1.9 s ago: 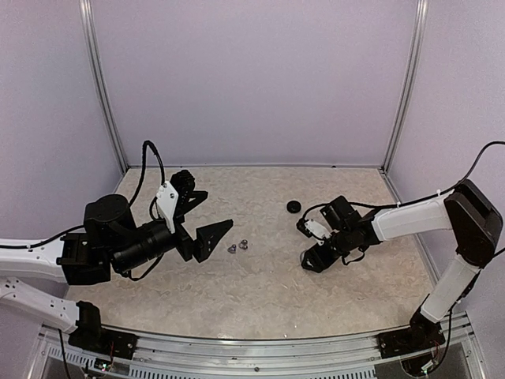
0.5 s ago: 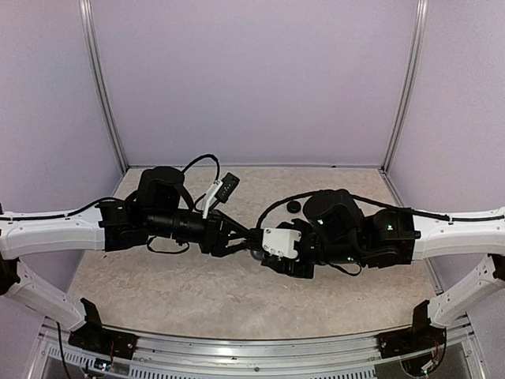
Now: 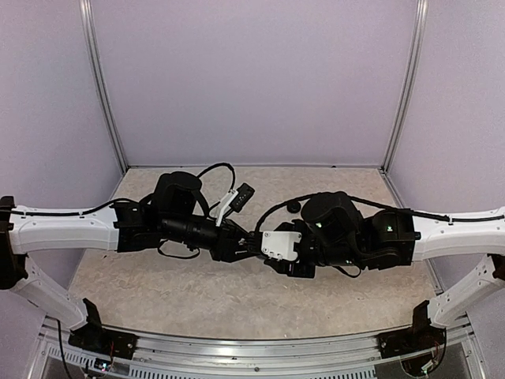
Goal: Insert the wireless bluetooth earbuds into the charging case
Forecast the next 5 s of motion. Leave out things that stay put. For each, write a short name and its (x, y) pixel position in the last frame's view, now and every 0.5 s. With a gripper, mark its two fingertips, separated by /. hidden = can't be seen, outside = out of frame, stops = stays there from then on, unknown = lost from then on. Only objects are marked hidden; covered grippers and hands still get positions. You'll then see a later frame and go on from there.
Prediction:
purple charging case: hidden (266, 244) (259, 224) (257, 209) (261, 210) (265, 212) (267, 212) (267, 211) (267, 220) (267, 224) (268, 227)
robot's left gripper: (259, 245)/(264, 250) (256, 239)/(260, 242) (238, 210)/(240, 217) (246, 204)/(247, 214) (253, 206)/(254, 216) (254, 207)/(256, 217) (256, 208)/(258, 218) (257, 207)/(258, 217) (255, 205)/(260, 222) (250, 189)/(257, 203) (250, 200)/(253, 219)
robot's right gripper: (266, 262)/(269, 239) (272, 260)/(284, 215) (285, 242)/(300, 198) (276, 252)/(276, 217) (273, 234)/(272, 210) (271, 227)/(270, 209) (271, 225)/(270, 212) (271, 223)/(269, 213) (268, 231)/(268, 221) (270, 235)/(270, 224) (273, 236)/(272, 225)

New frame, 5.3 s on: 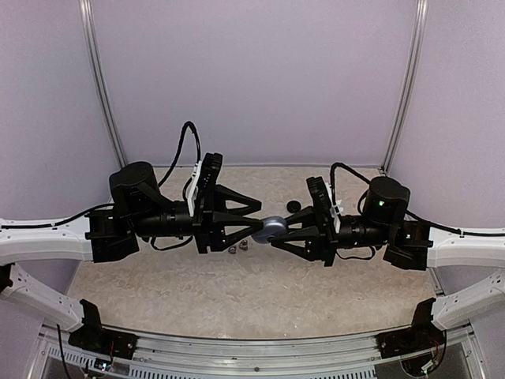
purple charging case: (269, 230) (269, 230) (270, 230) (269, 229) (268, 227) (267, 225) (280, 223) (294, 217) (299, 218) stops
robot's left gripper: (260, 206)/(262, 225) (269, 222)/(270, 235) (268, 223)/(269, 234) (268, 222)/(269, 233) (267, 216)/(269, 231) (254, 193)/(258, 207) (224, 178)/(232, 190) (218, 213)/(230, 219) (213, 233)/(224, 235) (221, 242)/(231, 243) (227, 244)/(236, 246)
robot's right gripper: (273, 241)/(272, 229) (273, 242)/(272, 230) (271, 243)/(270, 230) (270, 244)/(269, 231) (270, 243)/(269, 232) (270, 245)/(269, 233) (283, 241)/(282, 230) (296, 233)/(297, 224) (299, 236)/(300, 227) stops

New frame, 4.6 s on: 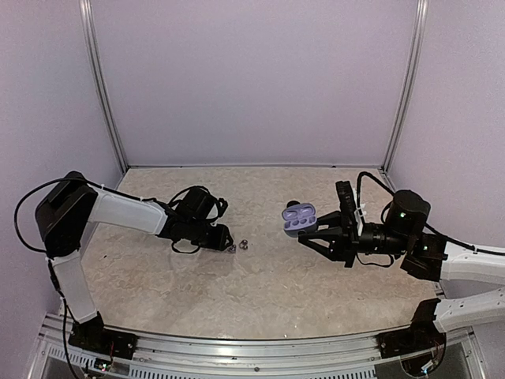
shiny purple earbud: (232, 249) (236, 249) (240, 254) (243, 260) (242, 271) (242, 274) (242, 272) (242, 251) (247, 232) (264, 218) (280, 206)
robot's left gripper: (222, 241)/(232, 243) (228, 245)/(237, 246) (233, 249)/(242, 250) (238, 254)/(245, 256) (241, 265)/(245, 266) (238, 271)/(245, 273) (237, 271)/(242, 272) (235, 265)/(238, 266) (240, 214)/(243, 215) (257, 196)/(260, 198) (274, 201)/(277, 203)
robot's right gripper: (300, 237)/(301, 228) (302, 236)/(303, 227) (303, 237)/(304, 228) (303, 238)/(304, 229) (304, 238)/(305, 228) (304, 238)/(305, 229) (304, 239)/(305, 230) (304, 239)/(305, 229) (299, 236)/(301, 226) (299, 230)/(302, 220) (293, 229)/(297, 219)

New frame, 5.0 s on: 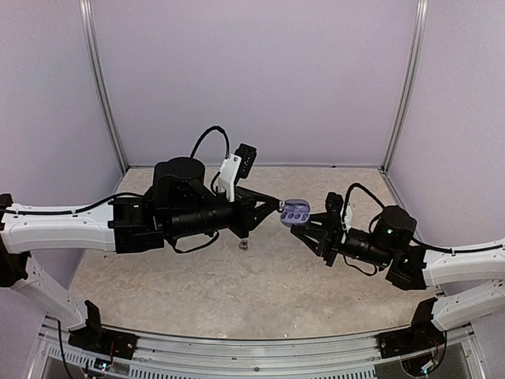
purple charging case: (295, 212) (293, 209) (293, 206) (294, 201) (295, 199) (297, 197) (298, 195) (294, 203) (290, 211) (286, 220) (293, 225)
shiny purple earbud: (281, 206) (285, 207) (288, 203) (289, 200) (291, 197) (290, 197) (289, 198) (282, 213) (275, 228) hidden (276, 283)
robot's left gripper: (274, 201)/(277, 203) (279, 205)/(282, 206) (281, 200)/(284, 201) (281, 198)/(285, 200) (281, 195)/(290, 198) (278, 193)/(288, 196) (276, 192)/(286, 197) (261, 209)/(267, 212) (267, 226)/(273, 229) (261, 229)/(267, 231) (247, 247)/(256, 251)
robot's right gripper: (292, 229)/(297, 220) (290, 224)/(295, 215) (289, 223)/(294, 213) (289, 218)/(294, 209) (289, 215)/(295, 207) (291, 211)/(296, 203) (292, 213)/(297, 204) (308, 205)/(314, 198) (286, 226)/(290, 219) (283, 237)/(287, 230) (289, 241)/(293, 234)

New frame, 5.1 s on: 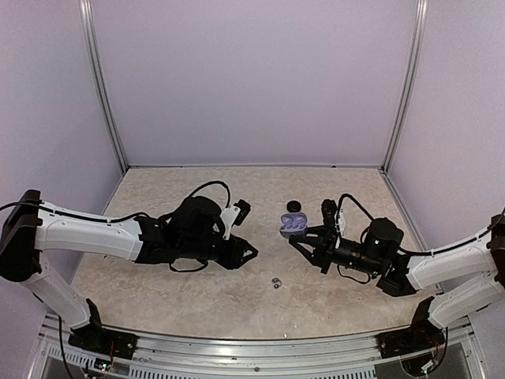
purple charging case: (294, 225) (326, 215) (340, 215) (343, 215) (342, 216) (331, 220) (326, 217) stops
shiny purple earbud: (276, 283) (276, 284) (277, 286) hidden hidden hidden hidden hidden (235, 247) hidden hidden
robot's left gripper: (247, 248)/(257, 253) (269, 259)/(276, 268) (274, 276)/(282, 291) (273, 276)/(280, 289) (273, 277)/(277, 286) (257, 258)/(263, 265) (258, 230)/(265, 235) (238, 236)/(250, 243) (225, 235)/(239, 242) (228, 243)/(239, 249) (234, 245)/(241, 251)
robot's right gripper: (291, 239)/(295, 233) (327, 226)/(332, 220) (336, 228)/(341, 222) (338, 228)/(343, 223) (338, 228)/(343, 224) (328, 232)/(334, 227) (318, 230)/(323, 224) stops

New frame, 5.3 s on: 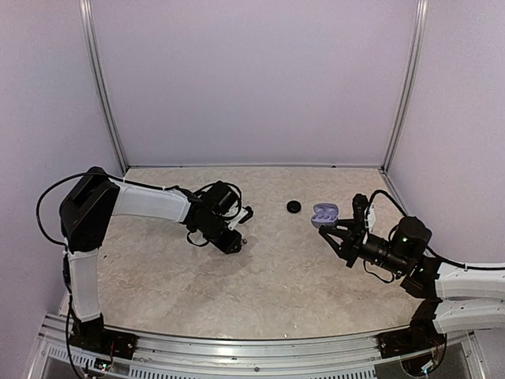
purple charging case: (324, 216) (323, 217) (308, 210) (299, 199) (296, 196) (294, 195) (294, 195) (295, 195) (300, 194) (322, 195) (330, 202)
shiny purple earbud: hidden hidden hidden hidden hidden hidden hidden (284, 220) (265, 285) (260, 313) (260, 313)
robot's left gripper: (233, 246)/(239, 251) (225, 249)/(230, 253) (262, 205)/(269, 209) (284, 191)/(291, 194) (291, 194)/(299, 197) (293, 196)/(301, 198) (294, 194)/(303, 197) (293, 194)/(305, 197) (288, 194)/(304, 201) (241, 245)/(256, 255) (239, 310)/(250, 319)
robot's right gripper: (321, 229)/(326, 223) (320, 230)/(325, 224) (303, 220)/(309, 214) (292, 213)/(299, 206) (288, 209)/(295, 203) (286, 209)/(293, 203) (286, 209)/(294, 202) (287, 209)/(294, 202) (289, 208)/(296, 202) (316, 207)/(323, 202) (324, 217)/(331, 211)

